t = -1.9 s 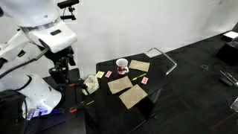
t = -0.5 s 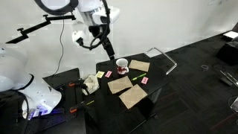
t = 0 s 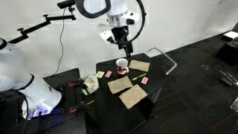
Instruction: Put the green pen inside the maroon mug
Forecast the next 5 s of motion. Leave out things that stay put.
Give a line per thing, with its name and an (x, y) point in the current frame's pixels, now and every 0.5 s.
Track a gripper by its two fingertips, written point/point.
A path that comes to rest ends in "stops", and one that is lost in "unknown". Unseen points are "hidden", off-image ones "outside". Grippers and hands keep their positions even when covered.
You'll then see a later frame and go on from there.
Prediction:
gripper: (129, 57)/(121, 49) (134, 60)/(126, 53) (135, 67)/(127, 60) (136, 69)/(128, 62) (137, 68)/(130, 62) (144, 69)/(136, 63) (145, 75)/(138, 68) (144, 78)/(137, 71) (142, 79)/(137, 73) (142, 79)/(138, 74) (141, 78)/(140, 76)

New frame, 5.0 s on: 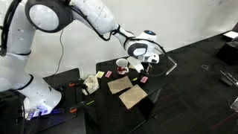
green pen: (139, 77) (140, 75) (138, 68) (132, 63) (127, 60) (126, 59) (125, 57) (125, 55) hidden hidden hidden
gripper: (141, 78)/(140, 76) (143, 75)/(142, 74) (142, 67)/(141, 66) (136, 61)/(134, 60) (132, 58)/(131, 57) (131, 59)/(130, 58) (129, 56)/(127, 55) (129, 51)/(127, 50) (130, 46)/(128, 46) (127, 42)/(125, 42) (123, 40)/(121, 40)

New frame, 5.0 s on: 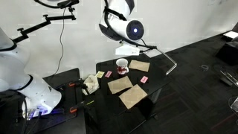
gripper: (123, 40)/(121, 40) (119, 37)/(117, 37) (119, 37)/(117, 38) (120, 40)/(118, 40) (121, 44)/(119, 44) (123, 49)/(121, 49) (123, 53)/(121, 53) (122, 56)/(120, 56) (122, 57)/(119, 57) (125, 57)/(116, 58) (128, 52)/(116, 53)

